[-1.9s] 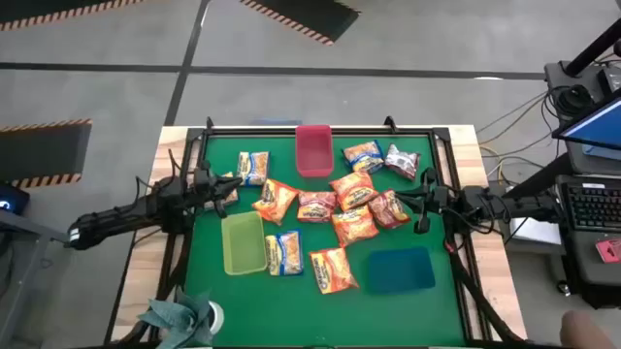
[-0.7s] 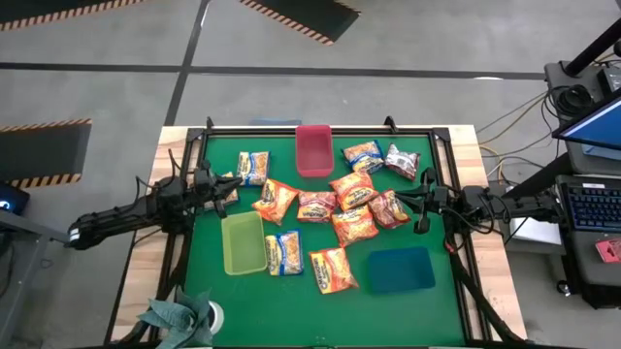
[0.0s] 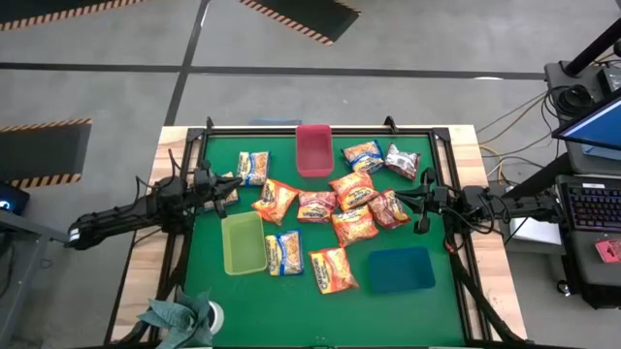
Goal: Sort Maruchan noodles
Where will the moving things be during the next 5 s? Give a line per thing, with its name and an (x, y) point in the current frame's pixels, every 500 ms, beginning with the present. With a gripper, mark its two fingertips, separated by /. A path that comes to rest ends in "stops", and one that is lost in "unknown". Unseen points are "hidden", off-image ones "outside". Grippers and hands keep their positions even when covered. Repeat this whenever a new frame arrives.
robot's left gripper: (243, 180)/(243, 180) (243, 180)/(243, 180) (243, 180)/(243, 180) (243, 180)/(243, 180) (242, 180)/(243, 180) (233, 171)/(233, 171) (213, 162)/(213, 162) (222, 157)/(222, 157) (261, 171)/(261, 171) (282, 188)/(282, 188) (294, 207)/(294, 207)
robot's right gripper: (391, 198)/(391, 197) (391, 198)/(391, 197) (391, 198)/(391, 197) (391, 198)/(391, 197) (391, 198)/(391, 197) (391, 198)/(391, 197) (397, 183)/(397, 182) (407, 172)/(407, 171) (384, 175)/(384, 174) (375, 196)/(376, 196) (367, 196)/(368, 195)

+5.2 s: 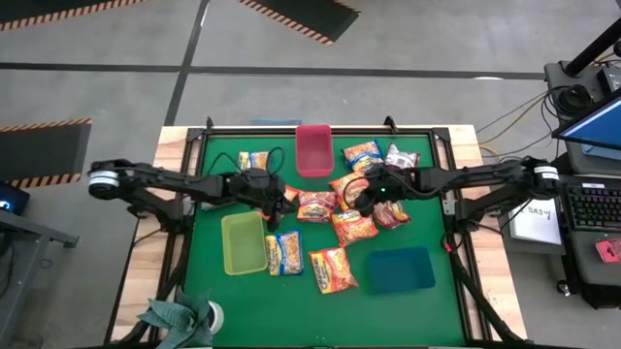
dark red noodle packet: (316, 207) (316, 207) (314, 206) (312, 204) (310, 201) (310, 199) (310, 199) (310, 198) (309, 192) (302, 187) (295, 167)
orange noodle packet: (353, 190) (353, 190) (351, 189) (347, 188) (344, 187) (343, 187) stops
robot's left gripper: (299, 210)/(299, 210) (306, 217)/(306, 217) (301, 213)/(301, 213) (301, 212)/(301, 212) (306, 207)/(306, 207) (306, 205)/(306, 205) (306, 204)/(306, 204) (307, 203)/(307, 203) (293, 190)/(293, 190) (270, 177)/(270, 178) (258, 174)/(258, 174)
robot's right gripper: (359, 193)/(359, 193) (340, 198)/(344, 196) (329, 203)/(340, 197) (322, 202)/(333, 197) (320, 199)/(327, 194) (320, 192)/(325, 187) (315, 199)/(322, 194) (316, 195)/(317, 194) (314, 186)/(314, 186) (307, 182)/(307, 182) (296, 165)/(296, 165)

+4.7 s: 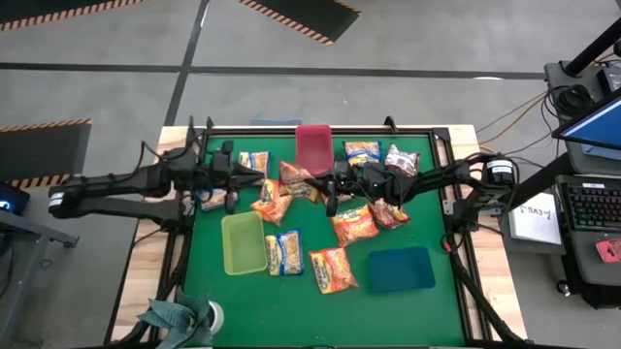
dark red noodle packet: (299, 182) (293, 156) (305, 150) (316, 144) (323, 141) stops
robot's left gripper: (263, 175)/(263, 175) (255, 175)/(255, 175) (253, 172)/(253, 172) (250, 171)/(250, 172) (251, 172)/(251, 172) (252, 173)/(252, 173) (256, 174)/(256, 174) (265, 180)/(266, 180) (272, 189)/(272, 189) (270, 198)/(270, 198) (267, 201)/(269, 203)
robot's right gripper: (304, 178)/(304, 178) (297, 148)/(297, 148) (304, 117)/(304, 117) (311, 119)/(311, 119) (323, 137)/(323, 137) (322, 133)/(324, 132) (320, 129)/(326, 124) (318, 138)/(324, 130) (312, 185)/(314, 175) (331, 191)/(332, 180) (344, 186)/(345, 176)

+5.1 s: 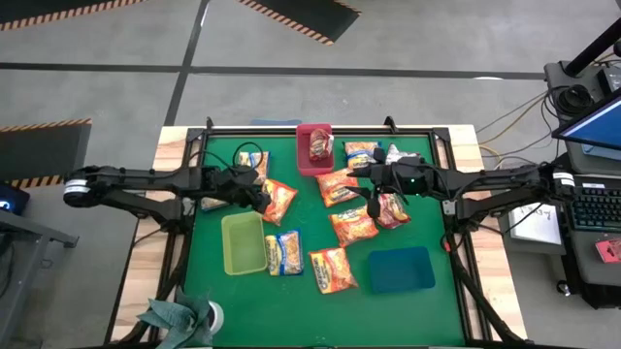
orange noodle packet: (276, 201) (276, 201) (276, 201) (276, 200) (278, 196) (283, 180) (280, 186) (267, 193) (258, 193) (253, 200) (248, 207)
robot's left gripper: (266, 200)/(270, 201) (259, 196)/(270, 199) (260, 192)/(271, 196) (266, 192)/(273, 196) (274, 189)/(274, 189) (276, 173)/(276, 173) (267, 183)/(267, 183) (254, 191)/(254, 191) (248, 189)/(248, 189) (243, 189)/(243, 190) (227, 176)/(230, 184)
robot's right gripper: (346, 186)/(347, 176) (347, 187)/(348, 176) (346, 187)/(348, 177) (347, 187)/(348, 177) (347, 187)/(348, 177) (344, 186)/(346, 176) (321, 184)/(323, 174) (292, 195)/(293, 182) (267, 198)/(267, 185) (258, 194)/(258, 191) (258, 203)/(258, 201)

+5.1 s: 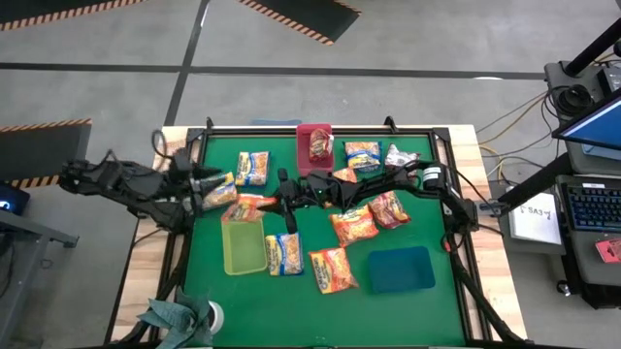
orange noodle packet: (247, 208) (247, 213) (245, 215) (244, 217) stops
robot's left gripper: (222, 169)/(225, 177) (221, 163)/(224, 170) (226, 168)/(229, 176) (226, 168)/(229, 176) (226, 169)/(230, 176) (229, 172)/(233, 180) (235, 202)/(239, 210) (231, 201)/(234, 211) (233, 201)/(237, 209) (237, 210)/(240, 217) (244, 212)/(245, 212)
robot's right gripper: (258, 206)/(257, 204) (258, 210)/(258, 209) (251, 213)/(251, 212) (252, 212)/(252, 210) (250, 217)/(250, 209) (259, 211)/(259, 198) (287, 211)/(286, 199) (308, 212)/(307, 199) (313, 208)/(312, 195) stops

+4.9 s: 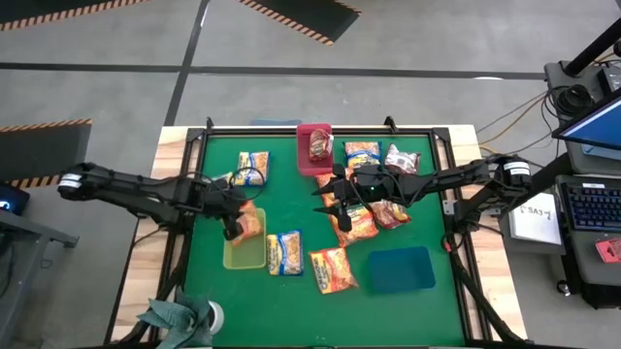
orange noodle packet: (243, 222) (250, 219) (254, 215) stops
robot's left gripper: (243, 212)/(243, 213) (253, 213)/(253, 213) (257, 212)/(257, 212) (258, 202)/(257, 206) (258, 193)/(256, 205) (280, 202)/(278, 212) (281, 168)/(283, 178) stops
robot's right gripper: (313, 209)/(312, 195) (313, 209)/(312, 195) (313, 209)/(312, 195) (313, 209)/(312, 195) (314, 209)/(314, 196) (328, 205)/(332, 195) (358, 192)/(360, 181) (360, 170)/(363, 159) (359, 170)/(363, 160) (361, 174)/(364, 167) (360, 164)/(360, 163)

